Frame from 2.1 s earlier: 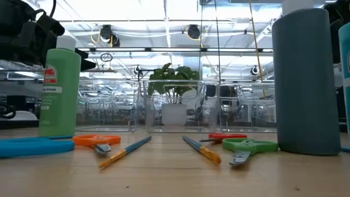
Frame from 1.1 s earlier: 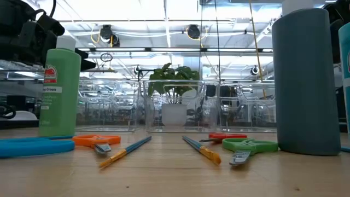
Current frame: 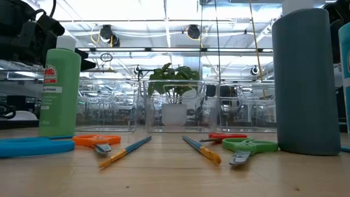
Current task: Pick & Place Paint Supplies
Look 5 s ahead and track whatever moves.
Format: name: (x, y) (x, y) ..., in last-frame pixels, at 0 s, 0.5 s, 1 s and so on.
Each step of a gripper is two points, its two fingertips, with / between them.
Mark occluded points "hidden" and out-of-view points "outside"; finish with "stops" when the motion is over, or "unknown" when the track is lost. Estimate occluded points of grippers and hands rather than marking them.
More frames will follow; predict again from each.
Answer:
robot's right gripper: (292, 75)/(291, 75) (292, 75)/(291, 76) (292, 75)/(291, 76) (292, 75)/(291, 75) (292, 75)/(291, 75) (289, 43)/(288, 44) (290, 5)/(288, 7) outside outside/(295, 13) outside/(324, 31) outside/(323, 43)

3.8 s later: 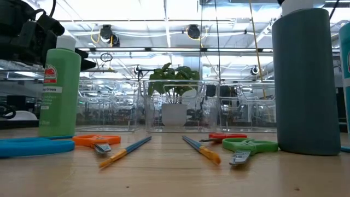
teal paint bottle: (346, 76) (346, 76) (346, 76) (346, 76) (347, 75) (346, 67) (342, 57) (318, 43) (252, 37) (225, 61) (221, 93)
robot's right gripper: outside outside/(318, 26) outside/(320, 39) outside/(327, 42) outside/(339, 52) outside/(346, 38) outside/(342, 17) outside/(312, 2) (255, 6)/(253, 11) (225, 51)/(227, 53) (216, 82)/(218, 83)

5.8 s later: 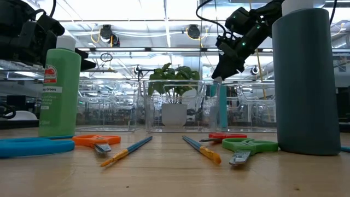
robot's right gripper: (213, 83)/(217, 85) (223, 47)/(225, 52) (241, 5)/(232, 20) outside/(265, 10) (310, 7)/(270, 30) (311, 25)/(270, 44) (301, 15)/(268, 33) (313, 36)/(283, 52) (317, 47)/(287, 66) outside outside/(266, 23)

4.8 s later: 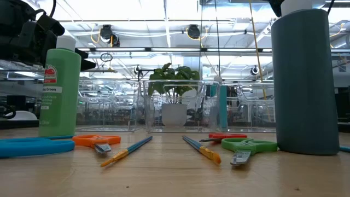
robot's right gripper: outside/(257, 14) (300, 3)/(264, 32) outside/(271, 18) outside outside outside outside (292, 1)/(283, 28) (299, 13)/(288, 37) (310, 16)/(291, 36) (295, 25)/(285, 36)

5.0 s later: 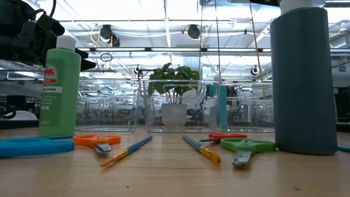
black paint bottle: (303, 79) (302, 78) (308, 77) (305, 79) (304, 79) (304, 79) (304, 79) (304, 80) (304, 80) (306, 78) (280, 80)
blue paintbrush with wide orange tip: (202, 150) (201, 149) (201, 149) (201, 149) (201, 149) (201, 149) (201, 149) (201, 149) (201, 149) (201, 149) (167, 151)
robot's right gripper: (295, 25)/(285, 36) (311, 26)/(290, 35) (320, 22)/(296, 31) (310, 22)/(278, 36) outside/(271, 9) outside outside/(261, 21) (290, 25)/(274, 46) (296, 31)/(286, 42) (318, 33)/(292, 40) (282, 26)/(256, 37)

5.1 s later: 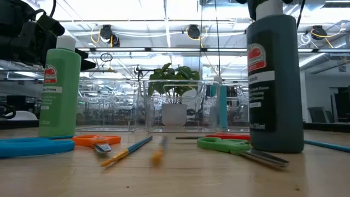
blue paintbrush with wide orange tip: (160, 152) (137, 150) (132, 150) stops
robot's right gripper: (282, 23)/(254, 36) (286, 8)/(252, 27) (276, 12)/(253, 23) (285, 22)/(254, 39) (278, 34)/(248, 47) (276, 29)/(247, 43) (274, 24)/(245, 39) (273, 25)/(245, 39) (267, 28)/(250, 36) (267, 27)/(250, 36) (269, 25)/(247, 36)

